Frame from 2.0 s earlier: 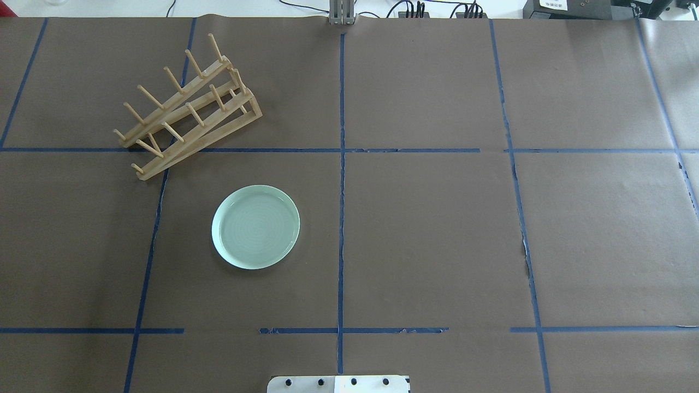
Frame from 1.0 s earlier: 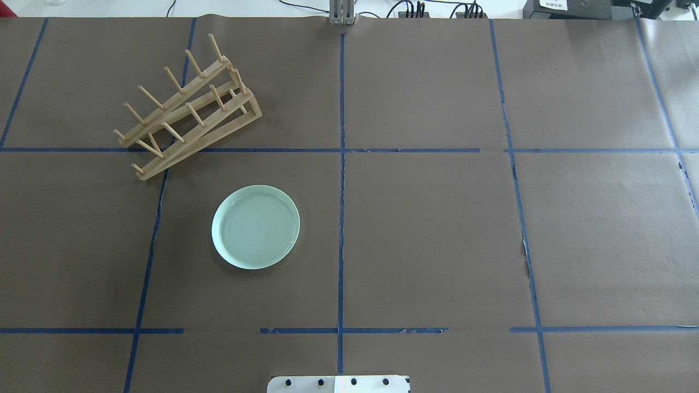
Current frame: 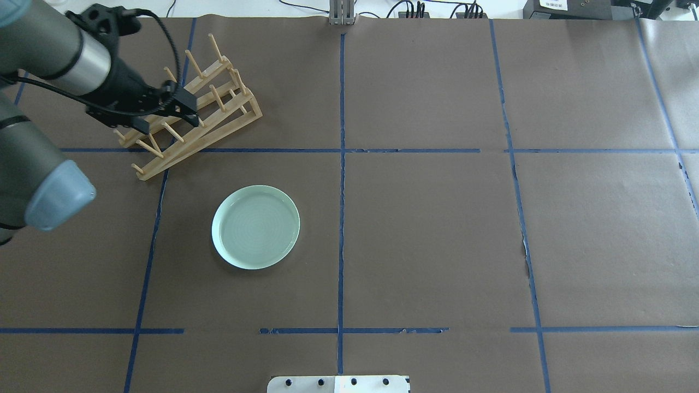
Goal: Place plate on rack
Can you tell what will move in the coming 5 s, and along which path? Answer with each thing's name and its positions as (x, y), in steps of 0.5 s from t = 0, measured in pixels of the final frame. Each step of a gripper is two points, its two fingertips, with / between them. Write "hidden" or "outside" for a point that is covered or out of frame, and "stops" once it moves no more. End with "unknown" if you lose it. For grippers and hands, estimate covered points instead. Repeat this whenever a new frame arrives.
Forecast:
pale green plate: (256, 227) (256, 227) (256, 227) (256, 227) (256, 227) (272, 201) (291, 171) (279, 83) (238, 27) (215, 11) (201, 21)
robot's left gripper: (146, 128)/(191, 121) (246, 170)/(290, 160) (274, 208)/(310, 200) (287, 222)/(305, 218) (290, 223)/(303, 220) (304, 214)/(305, 214) (323, 148)/(324, 147) (297, 40)/(298, 39) outside outside outside

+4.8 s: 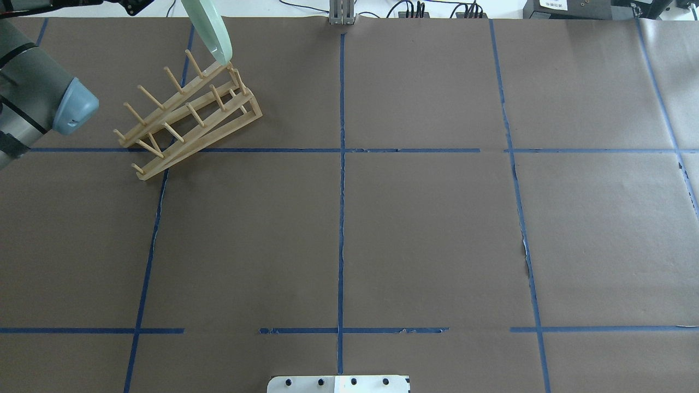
pale green plate: (204, 15) (196, 27) (206, 43) (210, 50) (213, 54) (215, 59) stops
robot's left gripper: outside outside (196, 6)/(196, 5) (202, 23)/(202, 22) (199, 32)/(201, 20) (184, 58)/(198, 24) (100, 84)/(131, 67) outside outside outside outside

